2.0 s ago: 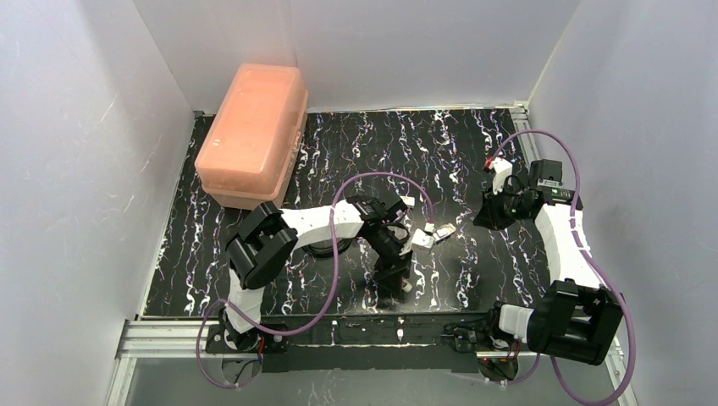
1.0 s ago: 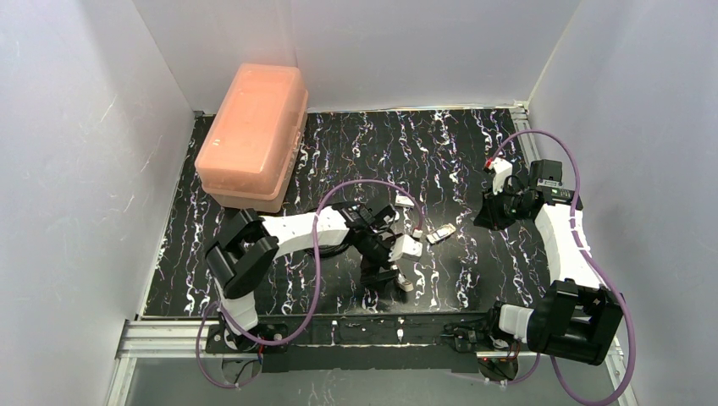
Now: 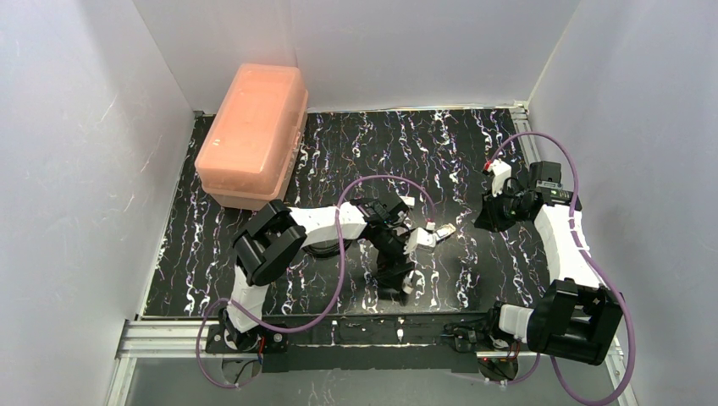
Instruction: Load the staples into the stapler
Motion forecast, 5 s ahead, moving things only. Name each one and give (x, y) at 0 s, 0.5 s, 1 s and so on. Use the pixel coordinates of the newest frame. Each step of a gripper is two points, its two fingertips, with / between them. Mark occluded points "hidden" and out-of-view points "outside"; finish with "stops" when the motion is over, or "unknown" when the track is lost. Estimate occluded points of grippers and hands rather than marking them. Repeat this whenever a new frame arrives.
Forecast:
robot's left gripper: (404, 268)/(401, 290) (395, 254)/(392, 284) (401, 259)/(398, 283) (401, 232)/(404, 260) (400, 233)/(403, 265) (402, 255)/(399, 289) (409, 271)/(404, 300) (407, 278)/(403, 296) (402, 282)/(400, 291) (403, 280)/(399, 296) (406, 286)/(404, 293)

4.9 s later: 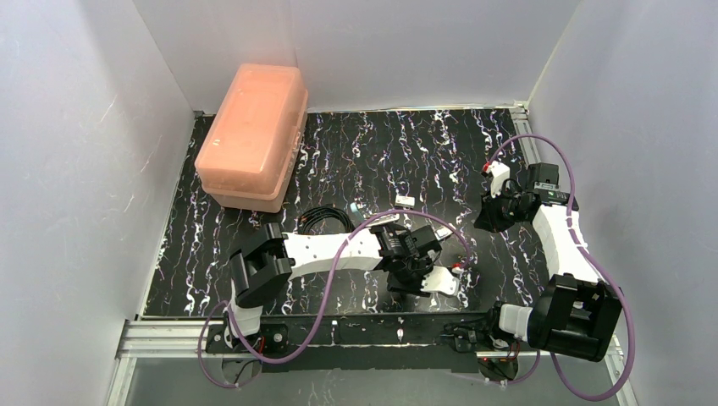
robot's left gripper: (406, 285)/(404, 293) (398, 287)/(395, 293) (395, 280)/(391, 287) (392, 274)/(386, 285) (396, 266)/(387, 289) (402, 265)/(401, 293) (397, 258)/(398, 286) (392, 252)/(393, 280) (385, 252)/(386, 280) (386, 233)/(391, 263) (347, 187)/(363, 208)
robot's right gripper: (476, 224)/(478, 223) (476, 224)/(478, 223) (476, 224)/(478, 223) (476, 224)/(478, 223) (476, 224)/(478, 223) (476, 225)/(479, 223) (477, 224)/(479, 223) (477, 224)/(479, 223) (476, 224)/(478, 223) (464, 230)/(465, 228) (425, 252)/(426, 248)

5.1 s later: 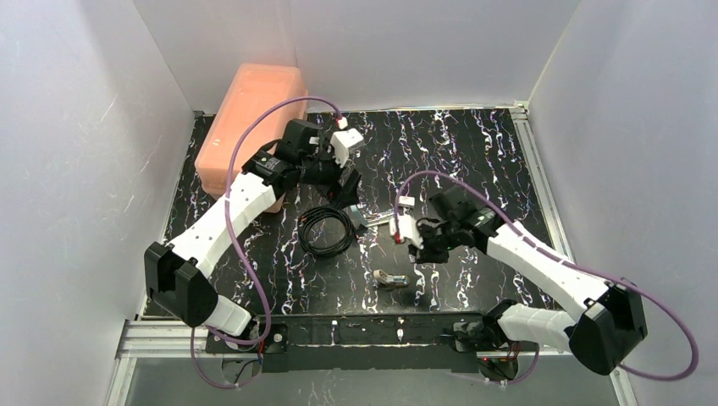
robot's left gripper: (341, 179)/(359, 200) (325, 166)/(348, 186) (323, 165)/(346, 184) stops
robot's right gripper: (416, 260)/(416, 257) (404, 274)/(404, 271) stops

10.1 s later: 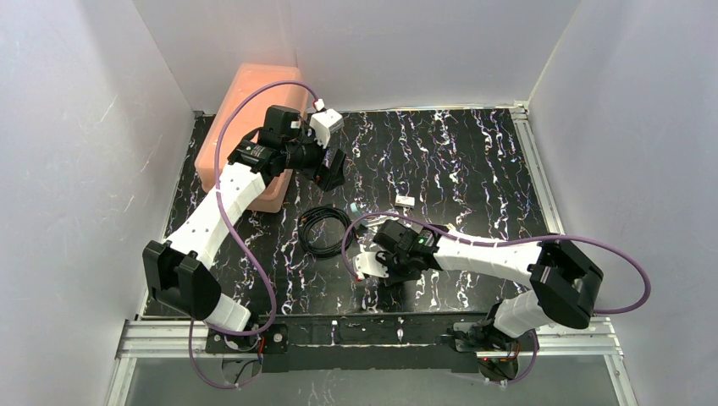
robot's left gripper: (322, 161)/(345, 180) (320, 163)/(343, 183) (328, 177)/(347, 197) stops

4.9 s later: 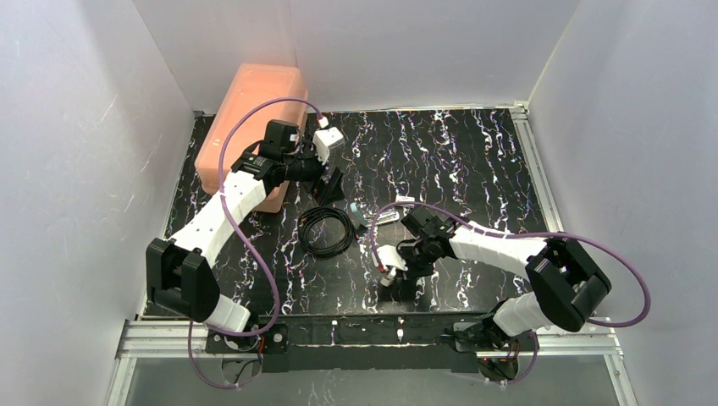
robot's left gripper: (327, 173)/(344, 196) (327, 178)/(344, 201) (327, 174)/(344, 197) (326, 172)/(343, 195) (319, 167)/(338, 188) (306, 159)/(329, 177) (299, 155)/(324, 172) stops
robot's right gripper: (409, 277)/(408, 274) (409, 263)/(408, 260) (405, 254)/(403, 252) (397, 258)/(395, 256) stops

